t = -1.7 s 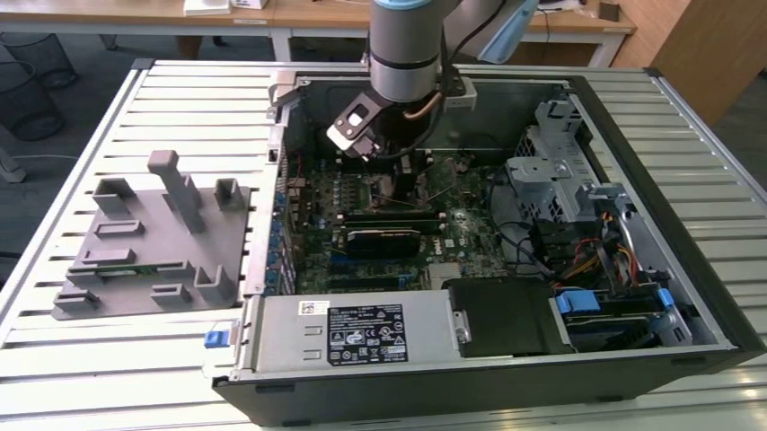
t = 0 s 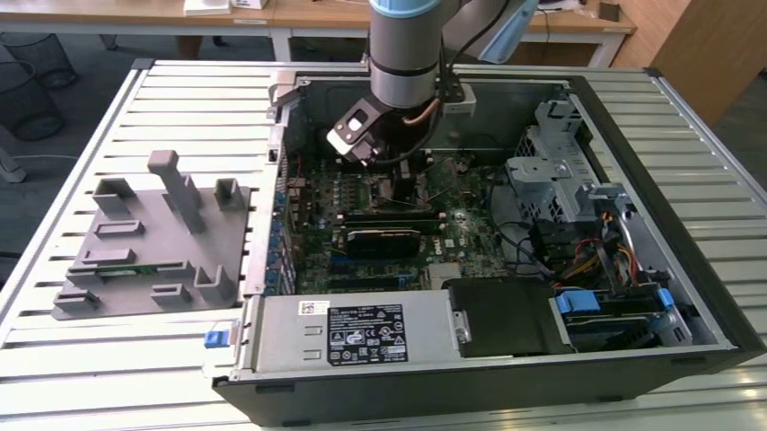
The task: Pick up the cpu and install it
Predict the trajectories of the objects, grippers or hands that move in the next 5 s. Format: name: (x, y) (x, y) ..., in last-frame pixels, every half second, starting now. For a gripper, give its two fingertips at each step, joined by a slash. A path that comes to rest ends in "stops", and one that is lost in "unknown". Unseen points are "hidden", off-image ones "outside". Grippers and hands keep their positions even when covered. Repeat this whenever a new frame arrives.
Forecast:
gripper: (398, 207)/(395, 187) (398, 208)/(395, 187) (398, 208)/(395, 188) (398, 208)/(395, 188) (398, 210)/(395, 186) (399, 210)/(395, 186) (399, 207)/(395, 183) (399, 201)/(396, 182) (399, 196)/(397, 185) (398, 189)/(398, 188) (398, 187)/(398, 187)

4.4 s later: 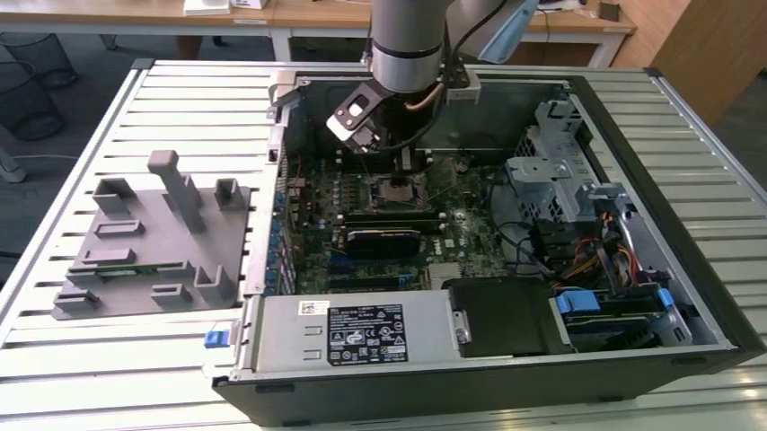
gripper: (398, 190)/(398, 187) (398, 188)/(398, 187) (398, 186)/(398, 186) (398, 185)/(398, 185) (398, 184)/(398, 184) (399, 183)/(399, 183) (399, 179)/(399, 178) (400, 170)/(400, 170) (400, 167)/(400, 167) (400, 172)/(400, 172) (407, 172)/(407, 172)

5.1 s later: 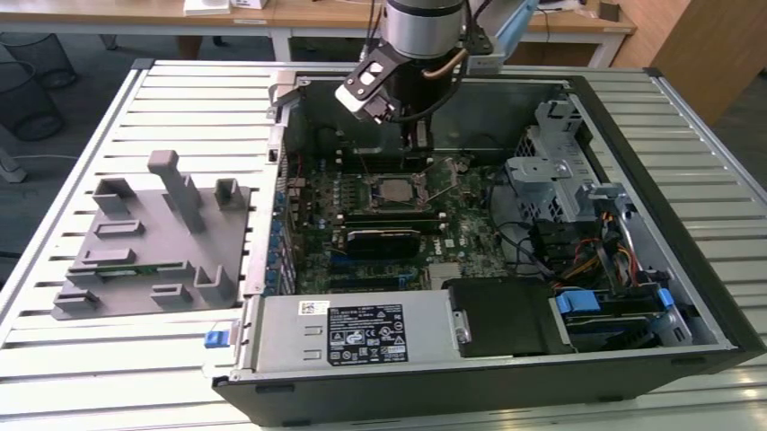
gripper: (409, 172)/(409, 172) (416, 172)/(416, 172) (423, 171)/(423, 171) (427, 170)/(427, 170) (432, 170)/(432, 170) (435, 170)/(435, 170) (440, 170)/(440, 169) (444, 170)/(444, 169) (447, 170)/(447, 169) (450, 170)/(450, 170) (453, 170)/(453, 170)

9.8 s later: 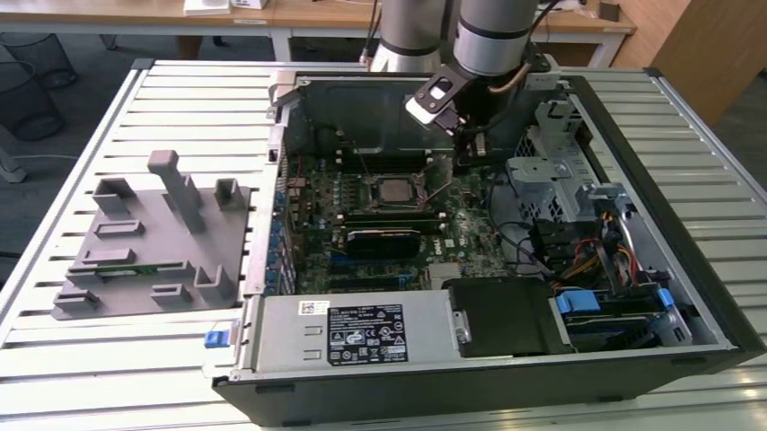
metal CPU socket retention frame: (436, 177) (433, 175) (430, 174) (427, 174) (419, 177) (412, 181) (405, 185) (397, 189) stops
gripper: (458, 177)/(458, 177) (453, 177)/(452, 177) (447, 178)/(447, 178) (442, 178)/(442, 178) (438, 179)/(437, 179) (434, 180)/(434, 180) (431, 181)/(431, 181) (428, 182)/(428, 182) (423, 183)/(423, 183) (415, 184)/(415, 184) (407, 186)/(407, 186)

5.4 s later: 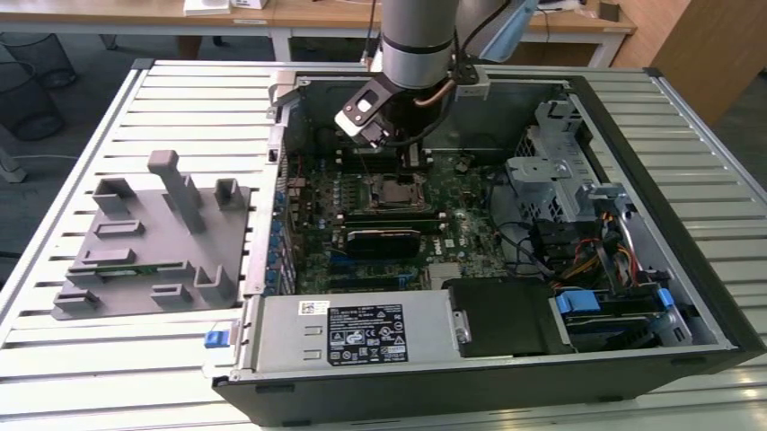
gripper: (404, 186)/(404, 186) (399, 187)/(399, 186) (390, 188)/(390, 188) (383, 190)/(383, 190) (381, 193)/(381, 192) (381, 195)/(381, 195) (381, 196)/(381, 196) (383, 196)/(383, 196) (383, 195)/(383, 195) (383, 192)/(383, 191) (384, 187)/(384, 187)

